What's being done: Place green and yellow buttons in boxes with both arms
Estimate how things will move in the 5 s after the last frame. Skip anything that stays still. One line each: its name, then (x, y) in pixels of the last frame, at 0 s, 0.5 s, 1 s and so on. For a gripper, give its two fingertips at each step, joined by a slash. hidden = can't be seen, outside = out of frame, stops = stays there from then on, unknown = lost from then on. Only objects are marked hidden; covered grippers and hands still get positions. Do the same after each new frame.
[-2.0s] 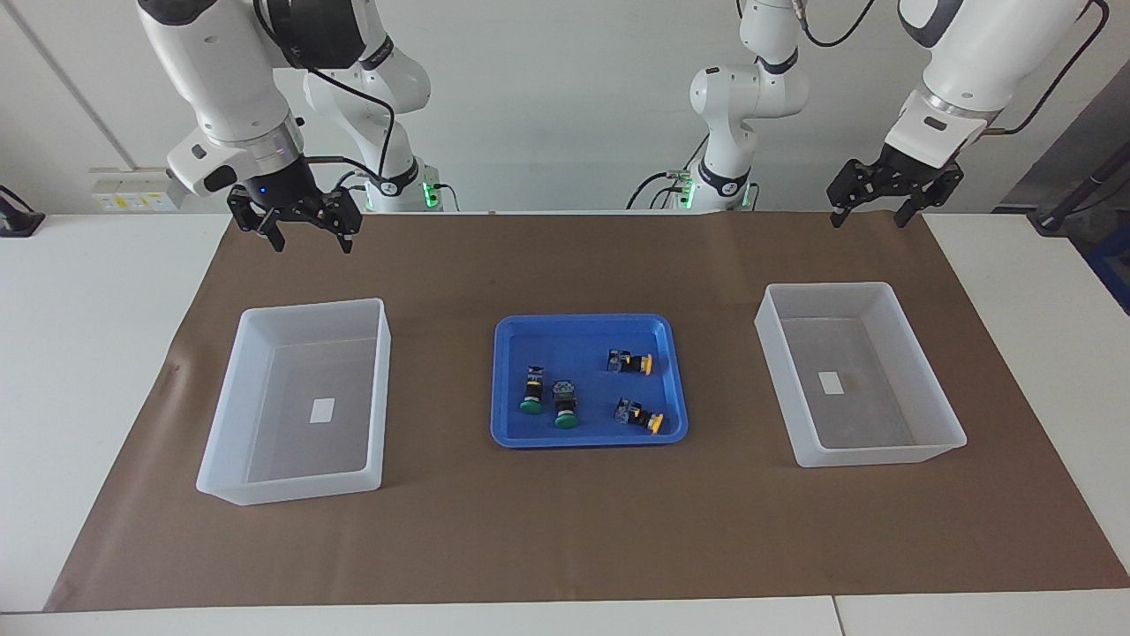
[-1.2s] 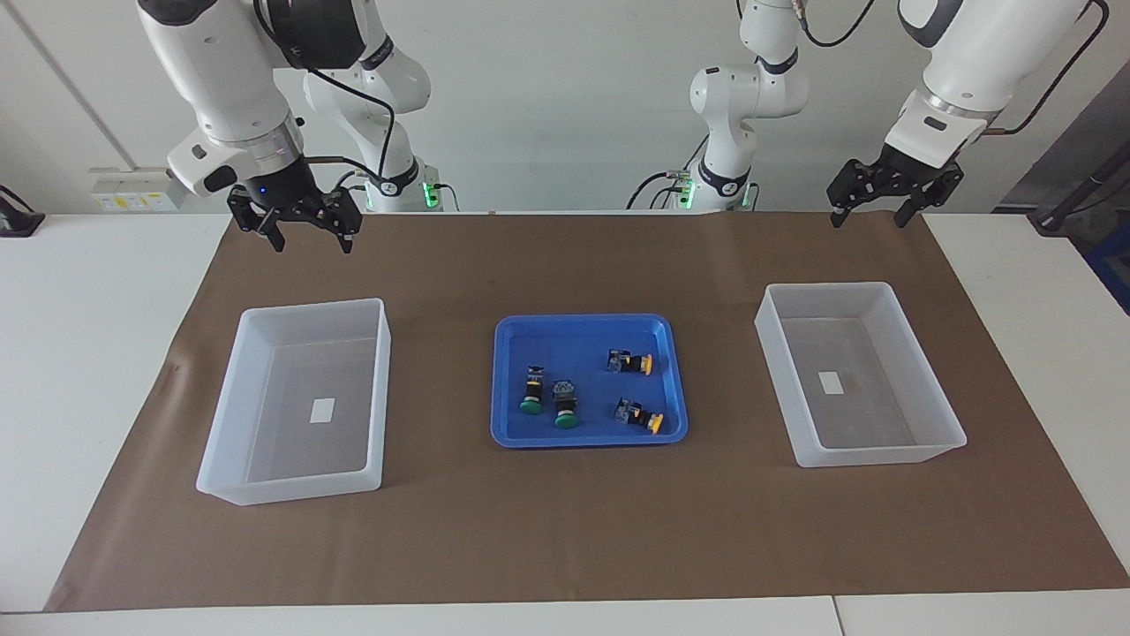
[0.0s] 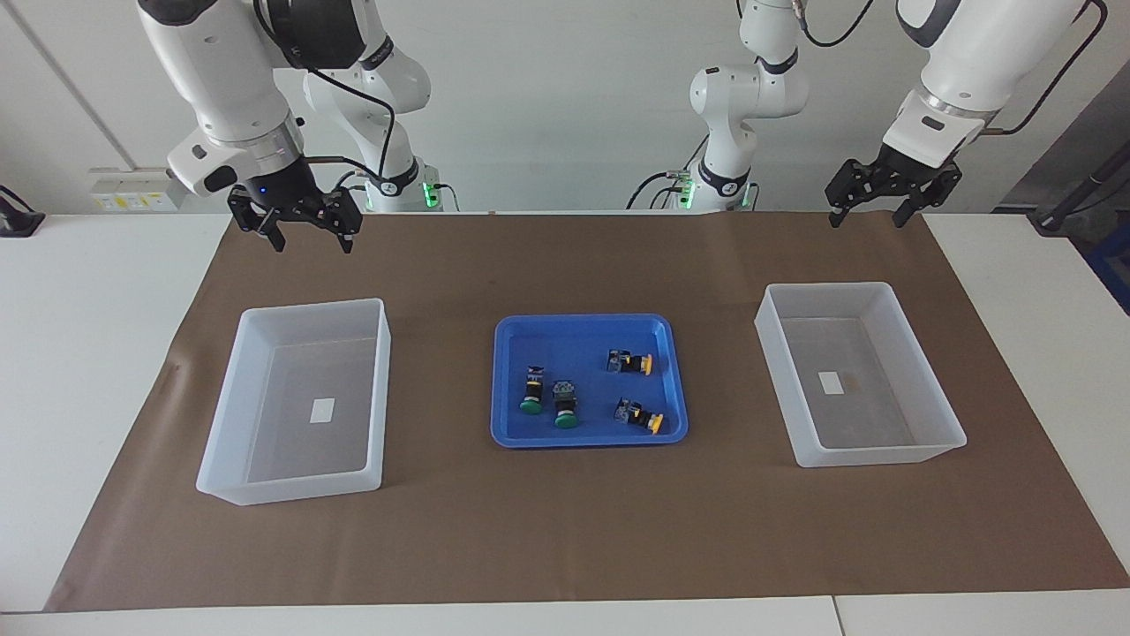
green push button: (531, 390) (531, 390) (531, 390) (531, 390) (531, 390) (531, 390) (531, 390) (530, 390) (522, 390) (441, 385) (329, 401)
robot's left gripper: (838, 222)/(898, 221) (831, 221)/(891, 222) (828, 223)/(887, 223) (824, 224)/(883, 225) (815, 221)/(873, 222) (814, 221)/(872, 222) (783, 251)/(833, 240) (762, 274)/(799, 251) (749, 280)/(772, 247) (721, 314)/(734, 276) (682, 363)/(689, 324)
robot's right gripper: (282, 247)/(345, 249) (289, 259)/(353, 259) (352, 291)/(413, 292) (432, 334)/(488, 336) (471, 369)/(523, 370) (507, 382)/(551, 385) (509, 386)/(545, 389) (511, 389)/(542, 391) (519, 392)/(536, 393) (440, 376)/(459, 379) (312, 398)/(332, 399)

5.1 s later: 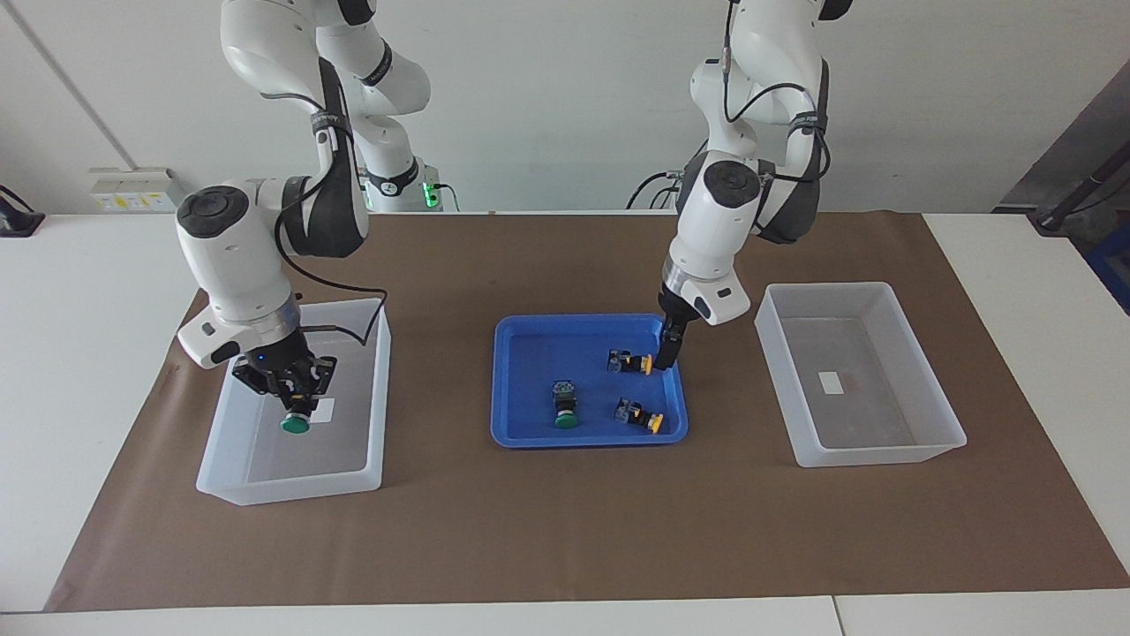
green push button: (297, 408) (293, 434) (290, 459) stops
yellow push button: (630, 362) (630, 362) (630, 362) (630, 361) (670, 345) (746, 324) (845, 338) (840, 355) (814, 364) stops
robot's left gripper: (661, 367)/(669, 329) (628, 375)/(636, 337) (627, 380)/(635, 343) (627, 374)/(631, 359) (643, 353)/(649, 340) (744, 331)/(752, 319) (853, 348)/(864, 339) (832, 360)/(844, 353) (807, 364)/(832, 352) (822, 358)/(858, 341) (809, 350)/(843, 328)
robot's right gripper: (291, 406)/(311, 406) (281, 443)/(301, 443) (282, 460)/(301, 460) (269, 462)/(317, 461) (263, 411)/(324, 410) (294, 366)/(357, 367) (392, 368)/(449, 369) (488, 396)/(541, 397) (537, 415)/(585, 415) (543, 410)/(584, 410) (553, 409)/(576, 409)

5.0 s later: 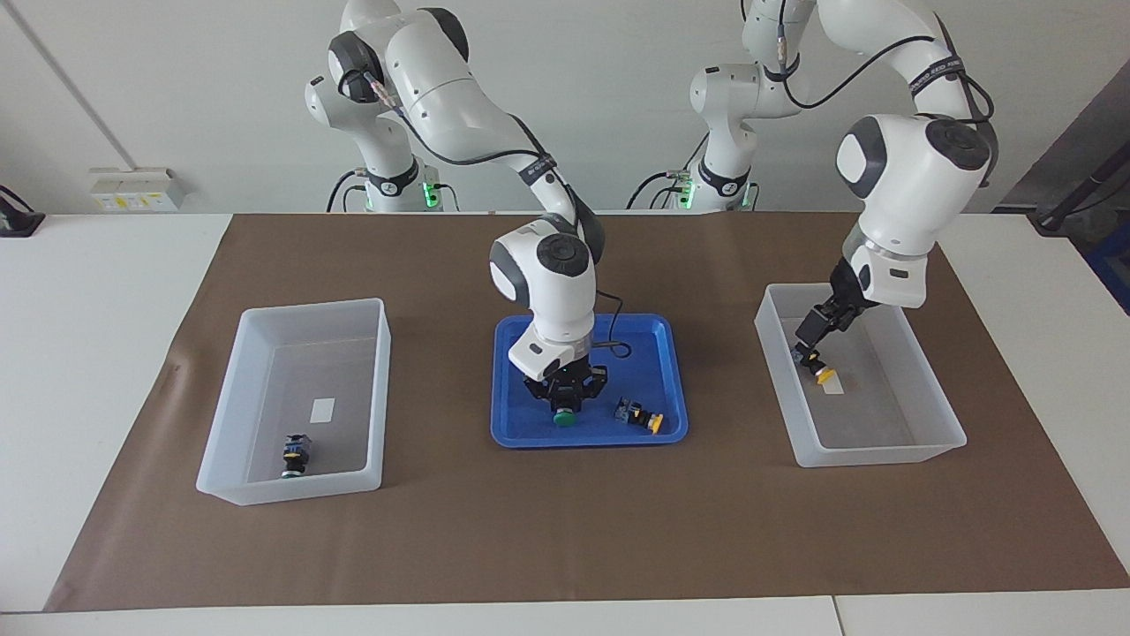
green push button: (565, 401) (487, 392) (358, 405) (325, 410) (318, 431) (314, 446) (313, 452) (323, 452) stops
yellow push button: (641, 417) (641, 417) (641, 417) (641, 417) (642, 416) (648, 411) (662, 403) (773, 362) (845, 362) (852, 350) (850, 351)
robot's left gripper: (809, 350)/(843, 328) (731, 380)/(754, 350) (632, 415)/(655, 382) (627, 418)/(651, 385) (622, 416)/(647, 385) (621, 409)/(638, 391) (641, 397)/(651, 386) (744, 354)/(755, 342) (831, 346)/(844, 338) (830, 334)/(843, 329) (833, 337)/(847, 332)
robot's right gripper: (553, 409)/(576, 409) (481, 396)/(506, 400) (353, 407)/(380, 408) (316, 413)/(343, 412) (307, 434)/(334, 432) (306, 451)/(332, 450) (305, 454)/(331, 453) (298, 456)/(334, 454) (275, 439)/(335, 436) (240, 348)/(308, 347) (233, 274)/(301, 275)

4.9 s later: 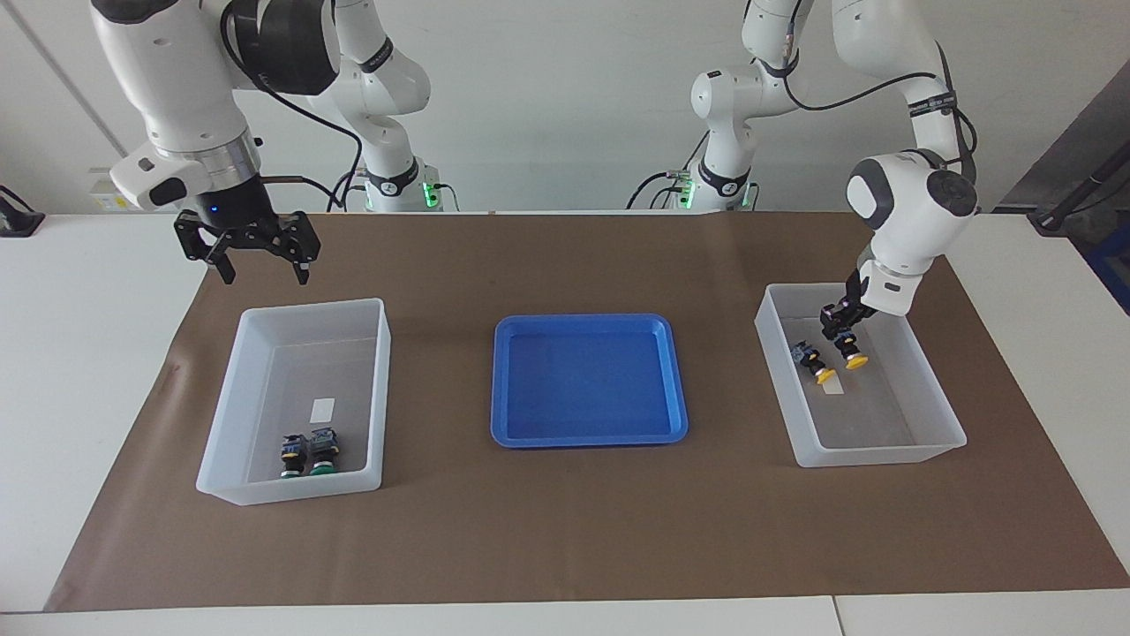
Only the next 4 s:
robot's left gripper: (831, 336)/(844, 331) (834, 342)/(856, 335) (839, 332)/(884, 322) (818, 296)/(872, 294) (814, 256)/(872, 257) (830, 234)/(890, 235) (833, 240)/(891, 240) (841, 223)/(901, 222) (842, 223)/(902, 223)
robot's right gripper: (232, 278)/(300, 279) (253, 271)/(318, 270) (258, 267)/(323, 264) (272, 267)/(336, 264) stops

